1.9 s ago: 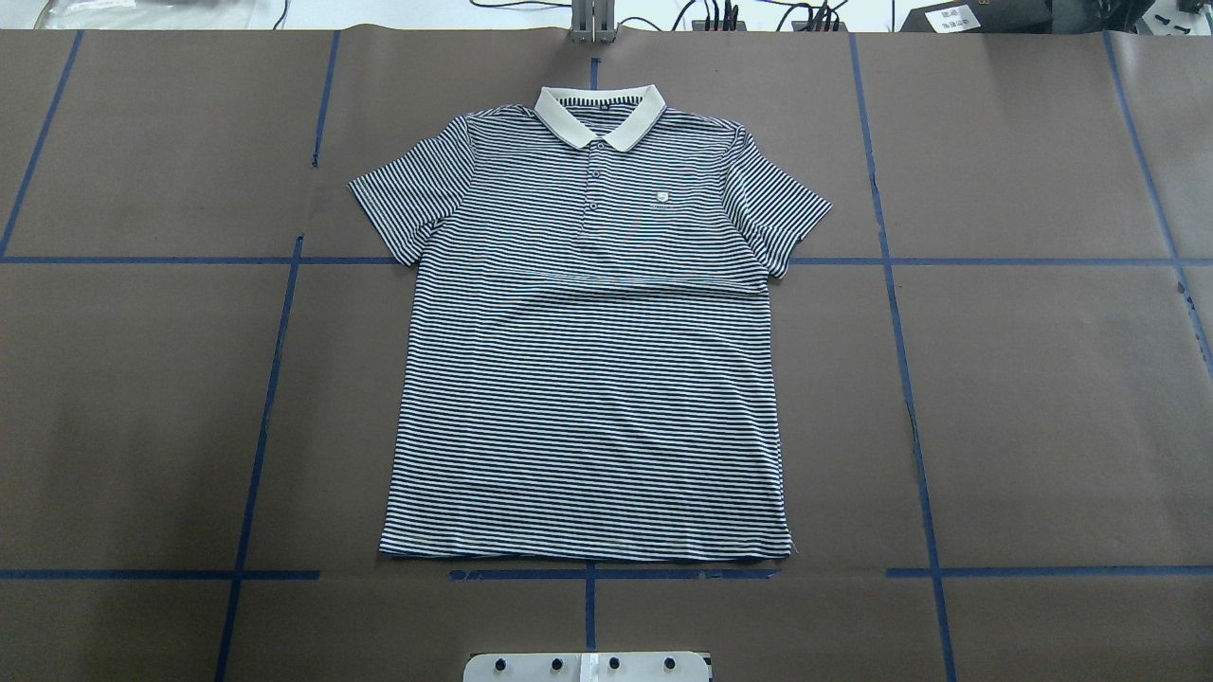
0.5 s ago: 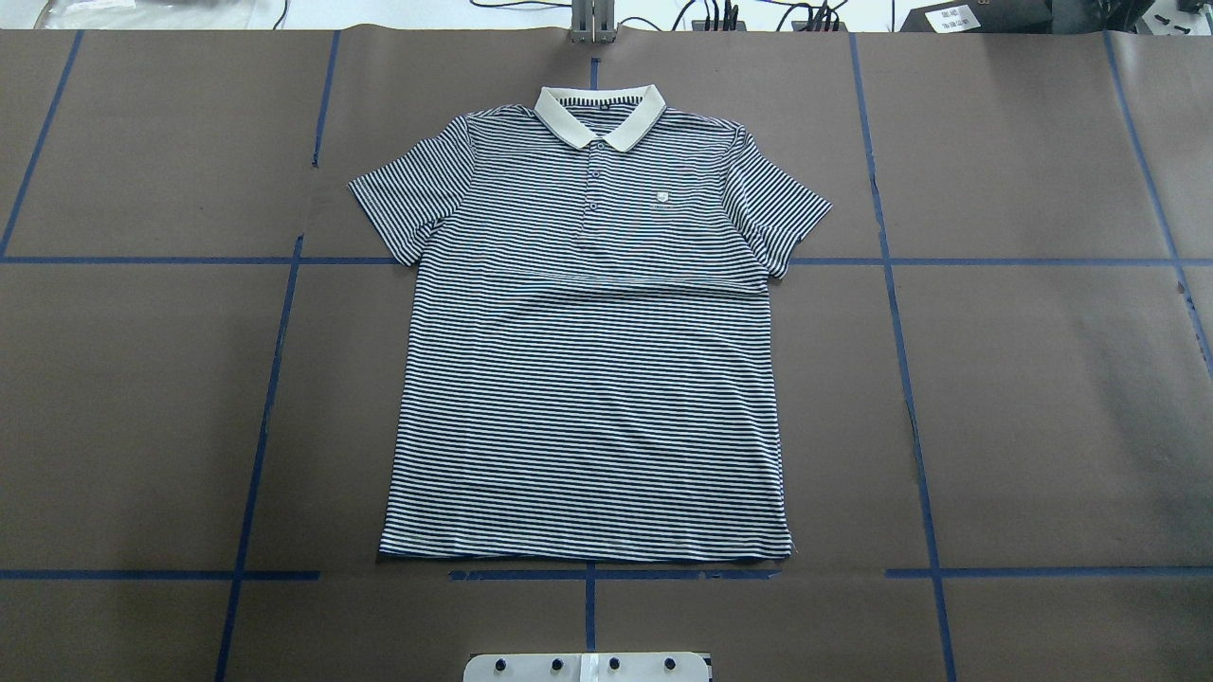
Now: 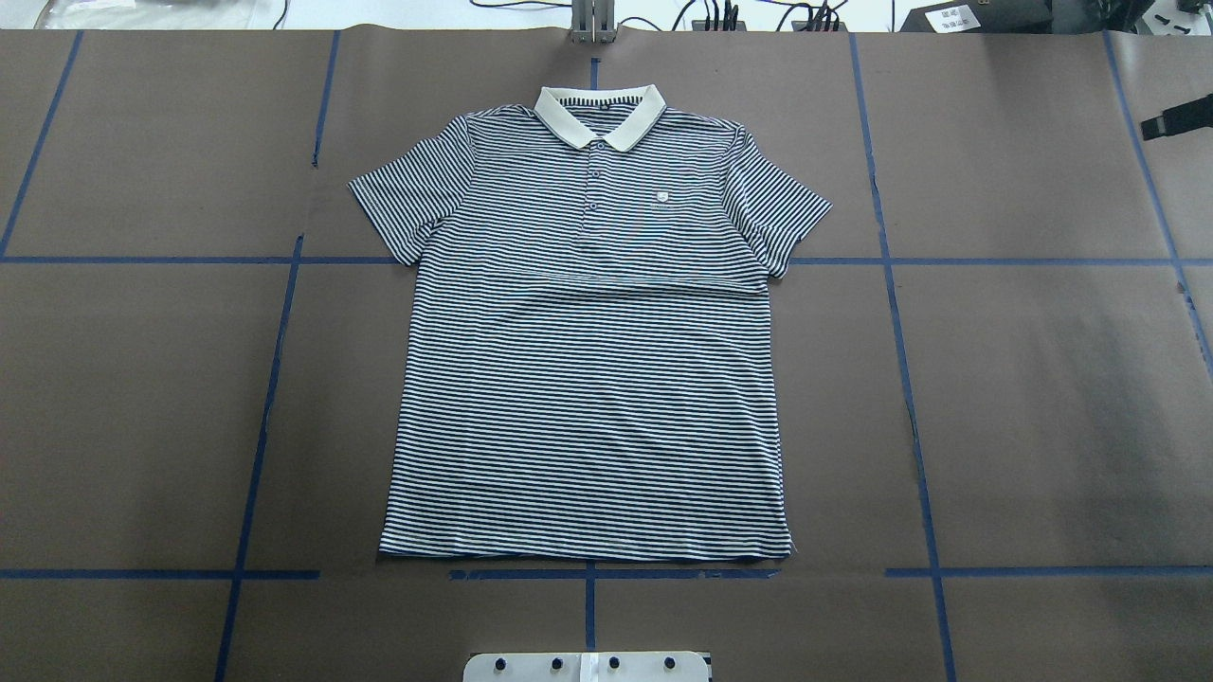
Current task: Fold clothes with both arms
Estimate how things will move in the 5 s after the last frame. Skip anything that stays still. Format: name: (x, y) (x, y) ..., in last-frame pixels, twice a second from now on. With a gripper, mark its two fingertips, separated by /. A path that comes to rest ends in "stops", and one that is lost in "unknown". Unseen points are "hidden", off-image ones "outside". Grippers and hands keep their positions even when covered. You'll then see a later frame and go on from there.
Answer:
robot's right gripper: (1064, 133)/(1122, 123) (865, 149)/(924, 152) (828, 179)/(863, 180) (810, 197)/(838, 197) (812, 204)/(835, 204) (814, 204)/(836, 203) (820, 203)/(831, 203) (809, 188)/(809, 188) (760, 160)/(760, 160) (661, 149)/(661, 149) (624, 168)/(624, 168)

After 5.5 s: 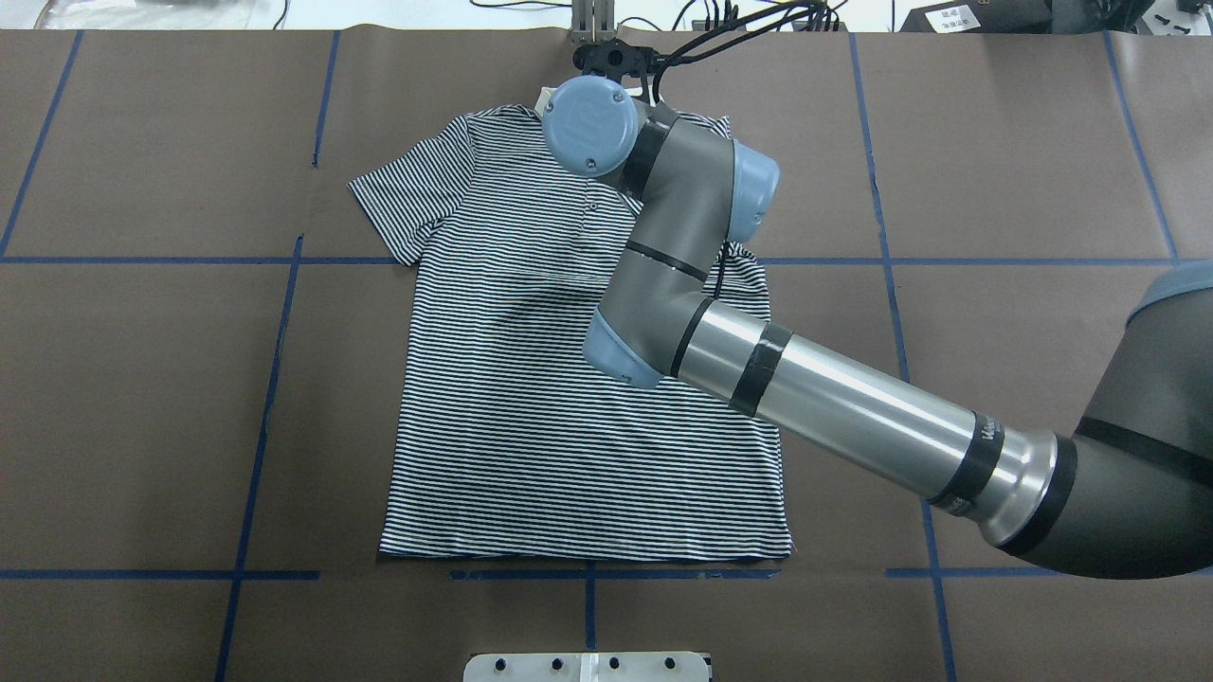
robot's left gripper: outside outside/(29, 93) (141, 83)/(202, 101) (277, 126)/(322, 128) (324, 155)/(364, 157) (337, 170)/(370, 172) (339, 174)/(366, 176) (345, 177)/(366, 178) (361, 177)/(362, 177) (389, 157)/(389, 157) (473, 147)/(474, 147)
robot's right gripper: (607, 159)/(646, 161) (701, 100)/(771, 90) (869, 78)/(937, 60) (891, 82)/(957, 64) (893, 85)/(960, 67) (902, 93)/(969, 75) stops

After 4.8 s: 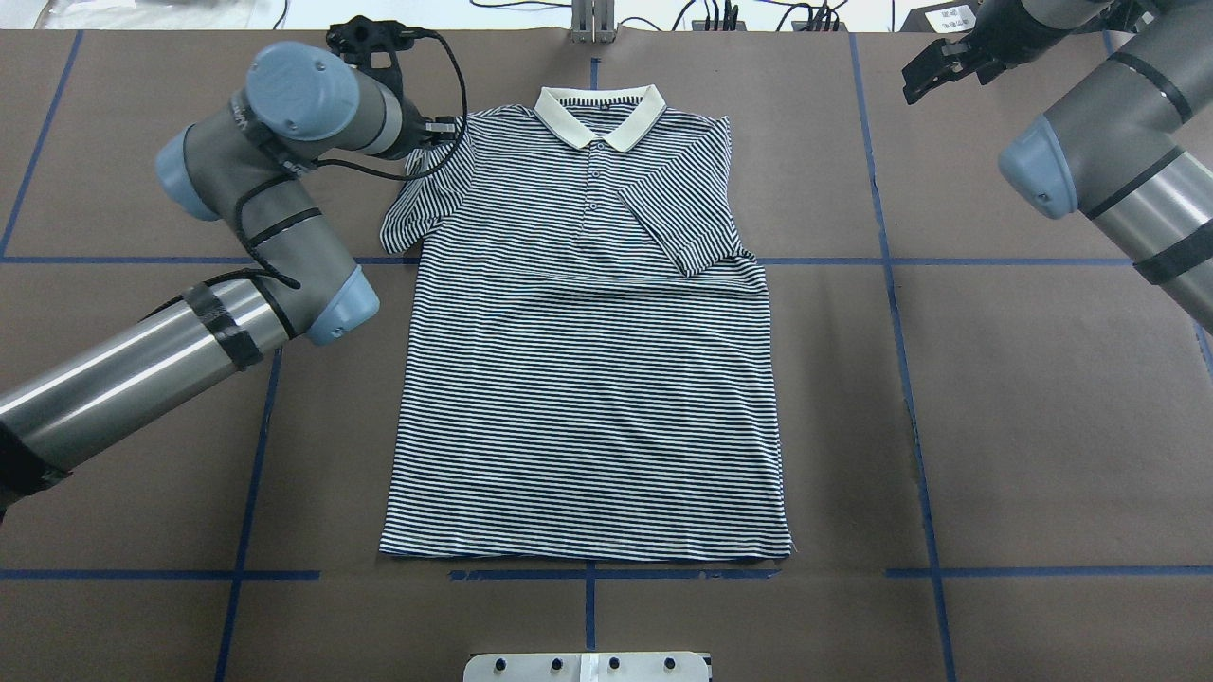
robot's left gripper: (430, 143)/(431, 143) (506, 159)/(507, 159) (515, 160)/(536, 159) (480, 169)/(548, 172) (448, 255)/(523, 263) (396, 400)/(468, 406) (368, 497)/(417, 496) (364, 538)/(406, 538) (375, 550)/(408, 550) stops
robot's right gripper: (907, 98)/(974, 80) (904, 102)/(971, 83) (892, 109)/(959, 90) (815, 152)/(885, 148) (745, 308)/(819, 317) (726, 472)/(794, 481) (723, 505)/(788, 513) stops

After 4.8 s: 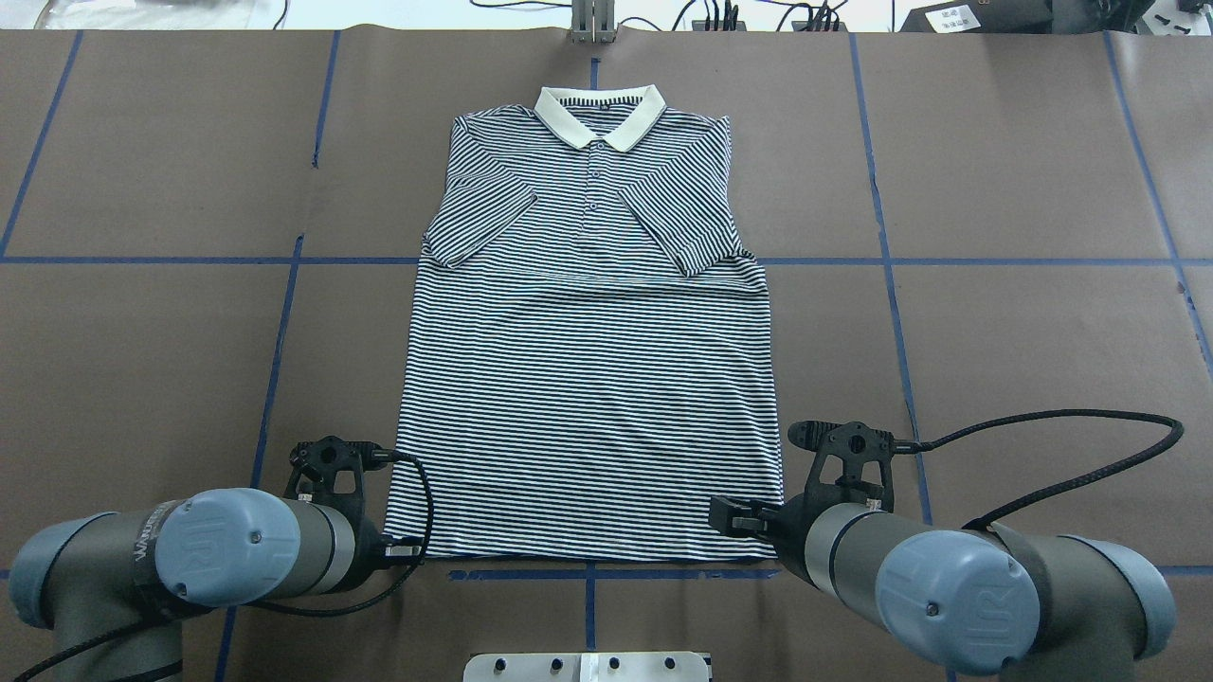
striped polo shirt: (589, 337) (589, 337) (589, 337) (589, 337) (589, 337) (589, 337) (589, 337) (590, 336) (595, 331) (600, 327) (605, 318)
robot's left gripper: (378, 550)/(408, 550) (390, 548)/(398, 548) (396, 539)/(397, 539) (403, 533)/(404, 533) (403, 533)/(405, 533) (402, 532)/(404, 532) (403, 532)/(404, 532) (404, 531)/(405, 531) (367, 529)/(368, 529) (351, 464)/(353, 464) (389, 330)/(391, 330)
robot's right gripper: (722, 505)/(788, 513) (722, 506)/(788, 514) (724, 520)/(779, 531) (742, 532)/(786, 542) (749, 531)/(792, 541) (753, 530)/(792, 538) (771, 532)/(772, 533) (781, 514)/(782, 514) (853, 530)/(855, 530) (857, 488)/(859, 489) (806, 313)/(808, 313)

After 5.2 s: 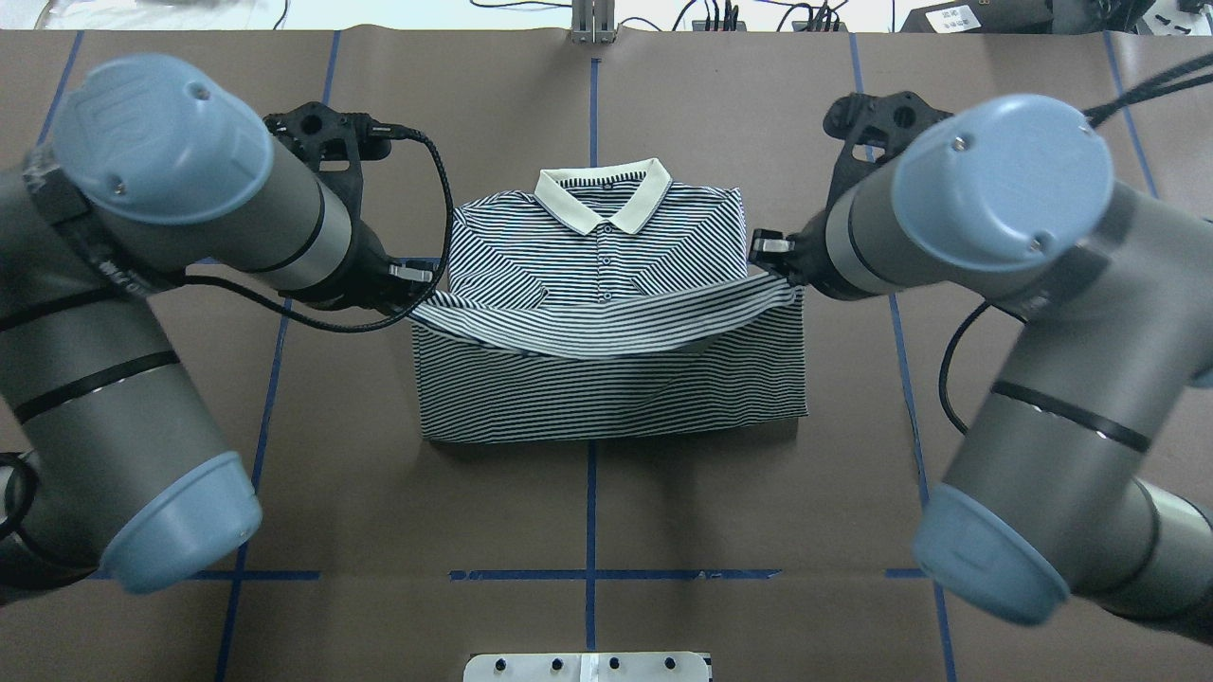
striped polo shirt: (606, 313) (603, 302) (605, 288) stops
robot's left gripper: (396, 293)/(398, 293) (413, 216)/(415, 216) (410, 189)/(411, 189) (404, 185)/(414, 186) (377, 179)/(437, 188) (369, 263)/(438, 271) (409, 361)/(454, 359) (414, 372)/(450, 371) (424, 379)/(453, 378) (439, 379)/(441, 379) (410, 344)/(411, 344)
robot's right gripper: (785, 259)/(787, 260) (745, 186)/(747, 187) (763, 169)/(764, 169) (764, 177)/(767, 178) (762, 157)/(811, 159) (813, 143)/(882, 137) stops

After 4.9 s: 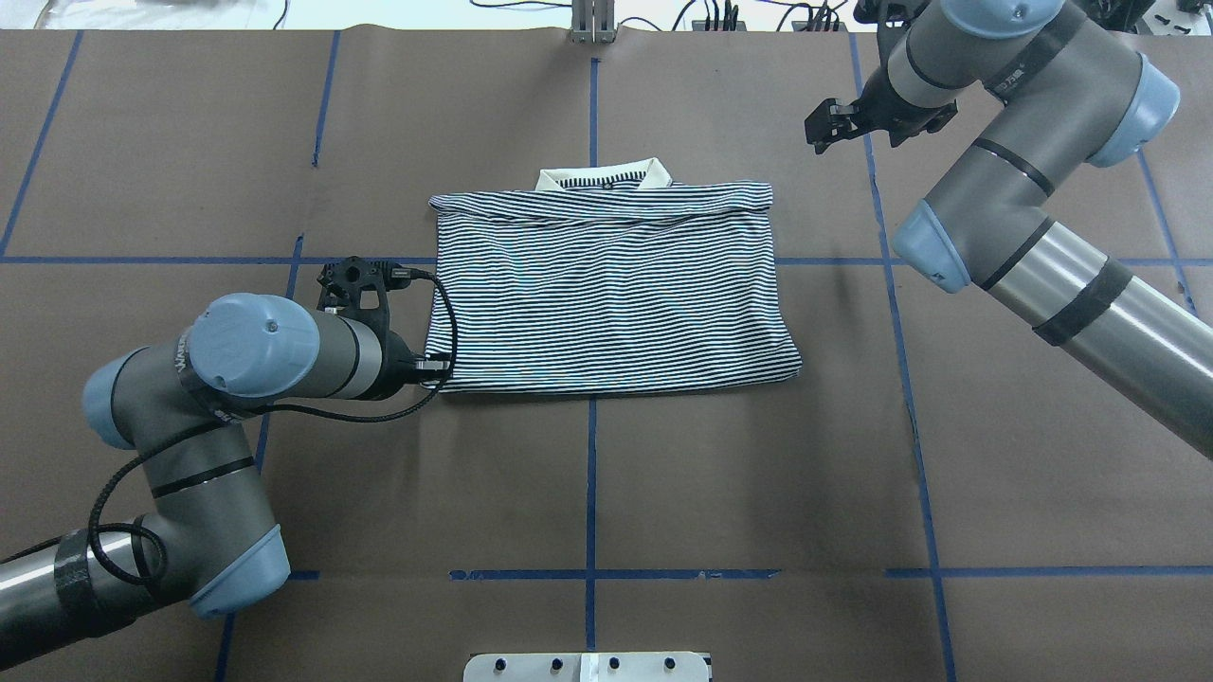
striped polo shirt: (606, 288) (554, 276) (472, 237) (436, 222) (428, 220) (428, 220) (428, 220) (428, 219) (443, 225) (489, 245) (527, 261)
robot's left gripper: (420, 357)/(421, 357) (339, 253)/(340, 253) (305, 132)/(306, 132) (253, 105)/(269, 110) (212, 87)/(269, 109) (207, 83)/(271, 107) (206, 84)/(270, 108) (207, 85)/(270, 109) (208, 85)/(272, 109) (212, 81)/(276, 106) (221, 82)/(285, 106)
robot's right gripper: (817, 148)/(885, 142) (813, 151)/(882, 145) (810, 154)/(878, 147) (784, 157)/(852, 153) (648, 141)/(709, 157) (538, 156)/(586, 180) (533, 169)/(579, 193) (537, 173)/(581, 193) (554, 181)/(555, 182) (575, 188)/(577, 189) (672, 253)/(674, 253)

